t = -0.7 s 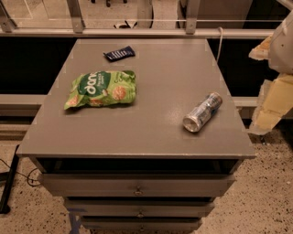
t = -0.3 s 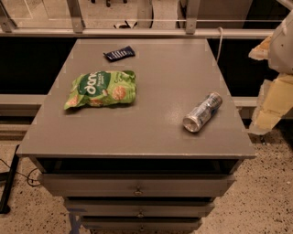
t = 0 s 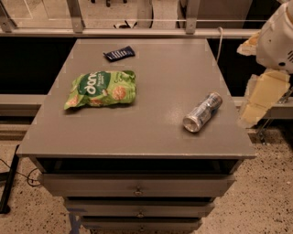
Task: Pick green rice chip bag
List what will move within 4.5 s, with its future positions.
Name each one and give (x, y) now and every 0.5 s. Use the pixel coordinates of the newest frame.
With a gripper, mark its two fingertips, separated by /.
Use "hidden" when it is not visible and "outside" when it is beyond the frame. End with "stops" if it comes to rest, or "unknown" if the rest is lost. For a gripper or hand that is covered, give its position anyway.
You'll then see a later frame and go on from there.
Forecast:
green rice chip bag: (102, 89) (102, 89) (102, 89) (102, 89) (102, 89) (102, 89) (100, 89) (97, 88) (100, 85) (111, 79)
robot gripper: (243, 125)/(238, 50) (199, 116)/(199, 50) (169, 112)/(172, 51) (146, 110)/(152, 54) (132, 110)/(140, 58) (124, 111)/(134, 62) (117, 104)/(127, 69) (111, 96)/(120, 75) (114, 88)/(120, 75) (122, 74)/(127, 68)

